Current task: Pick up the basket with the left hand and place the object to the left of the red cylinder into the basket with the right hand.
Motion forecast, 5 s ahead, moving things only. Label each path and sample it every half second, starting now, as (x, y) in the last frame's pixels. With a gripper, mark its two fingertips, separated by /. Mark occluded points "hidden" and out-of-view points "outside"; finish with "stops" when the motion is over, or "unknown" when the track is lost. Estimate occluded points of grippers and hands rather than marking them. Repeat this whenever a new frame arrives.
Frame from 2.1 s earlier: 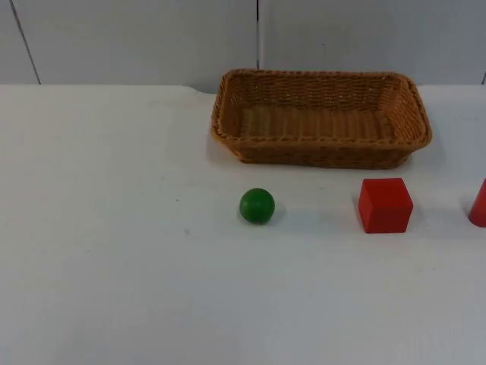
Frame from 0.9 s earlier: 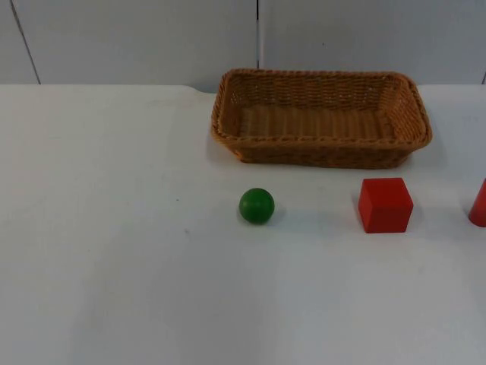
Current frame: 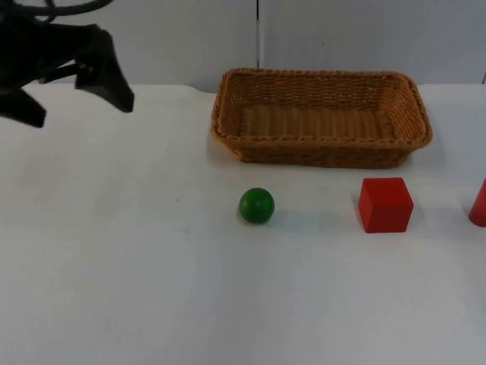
brown wicker basket: (321, 118) (321, 118) (321, 118) (327, 82) (332, 46) (338, 11) (312, 7) (286, 3) (241, 19) (127, 106) (61, 138)
robot's left gripper: (55, 111)/(125, 99) (178, 81)/(232, 70) (199, 106)/(247, 95) (214, 126)/(248, 120) (234, 114)/(241, 112) (232, 18)/(240, 13) (200, 4)/outside outside (114, 14)/(124, 9) outside outside

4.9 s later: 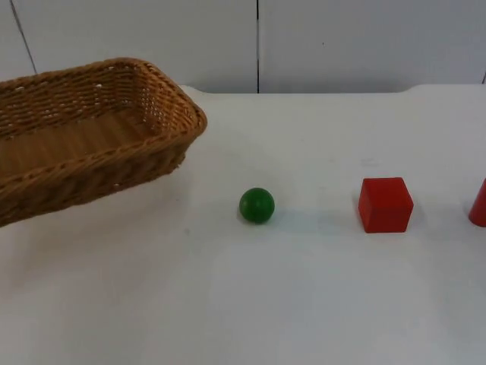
brown wicker basket: (62, 141) (56, 124) (55, 114) (55, 113) (58, 115) (58, 115) (60, 116) (68, 121) (68, 122) (69, 129) (69, 132)
green ball: (257, 205) (257, 205) (257, 205) (257, 205) hidden hidden (385, 22) (256, 40) hidden (137, 106) (125, 103)
robot's right gripper: outside outside (311, 193)/(360, 151) (254, 214)/(299, 181) (252, 219)/(273, 204) (302, 144)/(326, 128) (381, 50)/(407, 32) (238, 66)/(264, 48) (124, 84)/(153, 68) (114, 24)/outside outside

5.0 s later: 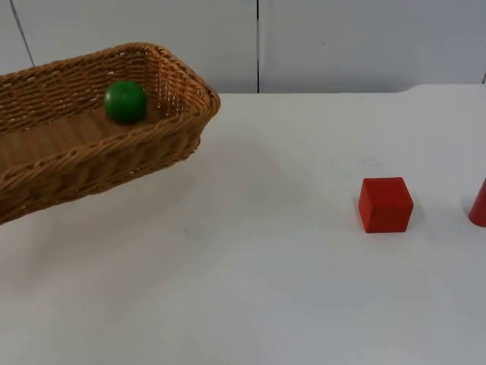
brown wicker basket: (69, 132) (72, 138) (125, 202) (166, 231) (172, 232) stops
green ball: (125, 103) (118, 99) (191, 171) (236, 197) stops
robot's left gripper: outside outside outside (44, 245)/(59, 240) (11, 227)/(80, 214) outside/(19, 42) outside stops
robot's right gripper: outside (479, 23)/outside outside outside outside outside outside stops

